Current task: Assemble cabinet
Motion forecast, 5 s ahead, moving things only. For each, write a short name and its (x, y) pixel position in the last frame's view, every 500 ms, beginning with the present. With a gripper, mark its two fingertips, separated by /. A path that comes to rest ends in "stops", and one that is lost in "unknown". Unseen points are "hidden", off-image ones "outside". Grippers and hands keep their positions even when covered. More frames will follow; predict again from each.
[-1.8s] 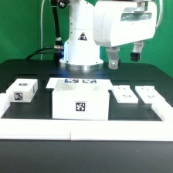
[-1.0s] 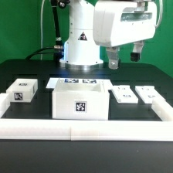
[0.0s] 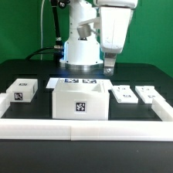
white open cabinet body: (81, 99) (81, 99) (81, 99) (81, 99) (81, 99) (82, 99) (82, 98) (81, 98) (81, 100) (90, 105) (120, 109)
gripper: (108, 73)/(106, 67) (103, 76)/(100, 69) (98, 77)/(96, 70) (92, 79)/(91, 71) (91, 87)/(90, 78) (90, 95)/(90, 84) (90, 92)/(90, 87) (90, 90)/(90, 89) (90, 90)/(90, 89) (97, 95)/(97, 95) (119, 99)/(118, 99)

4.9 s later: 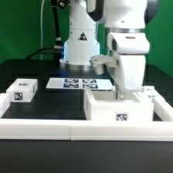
white open cabinet body: (118, 109) (127, 109) (136, 110) (140, 110) stops
gripper: (121, 99)/(120, 99) (121, 100)/(120, 99) (137, 101)/(136, 101) (142, 101)/(141, 101) (144, 105)/(138, 97) (145, 107)/(136, 96) (144, 95)/(135, 85) (146, 72)/(138, 66) (146, 72)/(138, 67) (153, 79)/(145, 73) (153, 84)/(145, 78)

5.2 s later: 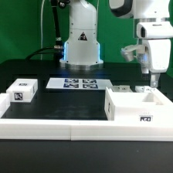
white cabinet door with handle: (150, 94) (150, 94) (150, 95) (151, 95) (151, 95) (151, 95) (151, 95) (151, 95) (152, 96) (151, 96) (149, 87)
gripper: (154, 87)/(146, 81) (151, 92)/(144, 85) (147, 92)/(144, 88) (145, 90)/(145, 90) (145, 90)/(145, 90) (157, 93)/(150, 87) (160, 96)/(149, 88) (157, 95)/(151, 89) (154, 93)/(153, 92) (152, 93)/(151, 92) (149, 83)/(148, 82)

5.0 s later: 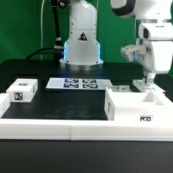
white open cabinet body: (140, 110) (140, 110) (140, 110) (140, 110) (140, 110) (137, 110) (137, 110) (137, 110) (138, 110) (139, 109) (140, 110)
white cabinet door with handle: (149, 87) (139, 84) (137, 84) (138, 84) (137, 85) (137, 86) (137, 87) (140, 89) (144, 92) (147, 95) (151, 98)
gripper: (149, 83)/(148, 82) (138, 79)/(138, 78) (137, 80)/(137, 80) (139, 80)/(138, 79) (138, 81)/(137, 80) (137, 82)/(137, 82) (137, 83)/(136, 83) (140, 85)/(140, 84) (140, 85)/(139, 84) (148, 91)/(147, 90) (152, 94)/(151, 94)

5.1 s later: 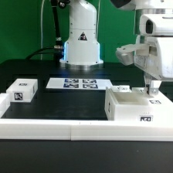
gripper: (152, 94)/(151, 93) (153, 96)/(149, 92) (157, 99)/(146, 90) (151, 82)/(141, 76) (145, 81)/(138, 75) (138, 82)/(131, 76) (132, 84)/(126, 78) (130, 89)/(125, 83) (128, 94)/(124, 86) (127, 94)/(124, 88) (125, 92)/(125, 91)

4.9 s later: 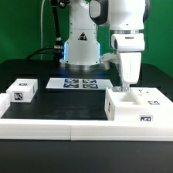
white cabinet door with handle: (124, 95) (124, 95) (123, 84) (117, 78) (118, 82) (118, 85) (118, 84) (118, 84) (118, 83) stops
gripper: (125, 92)/(125, 91) (125, 92)/(125, 91) (124, 79)/(124, 79) (118, 73)/(118, 73) (119, 78)/(119, 78) (119, 80)/(119, 80) (119, 80)/(118, 79) (118, 80)/(118, 79) (119, 79)/(118, 79) stops

